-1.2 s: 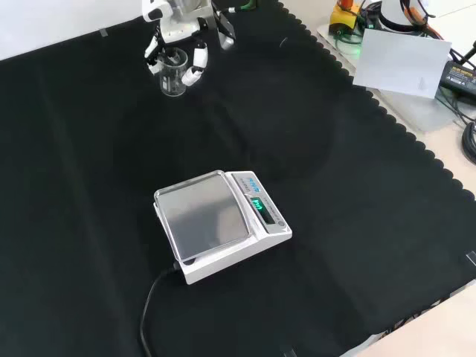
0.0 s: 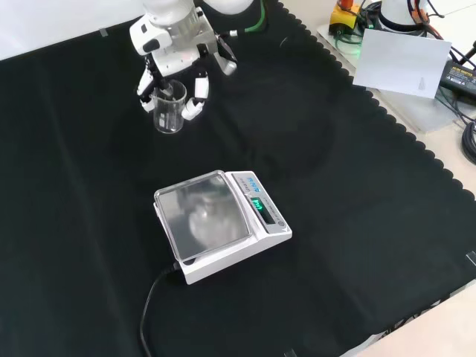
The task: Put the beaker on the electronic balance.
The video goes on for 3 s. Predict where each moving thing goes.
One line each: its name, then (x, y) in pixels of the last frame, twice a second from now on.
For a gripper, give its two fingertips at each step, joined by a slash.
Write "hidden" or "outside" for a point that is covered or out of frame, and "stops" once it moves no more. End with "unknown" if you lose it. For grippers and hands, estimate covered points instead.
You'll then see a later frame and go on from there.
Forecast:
clear glass beaker: (169, 107) (172, 132) (176, 150) (178, 163) (196, 179) (207, 190) (210, 191)
robot gripper: (150, 107)/(186, 115) (153, 132)/(190, 140) (158, 152)/(195, 158) (159, 167)/(198, 171) (177, 184)/(216, 183) (187, 196)/(227, 192) (168, 204)/(231, 197)

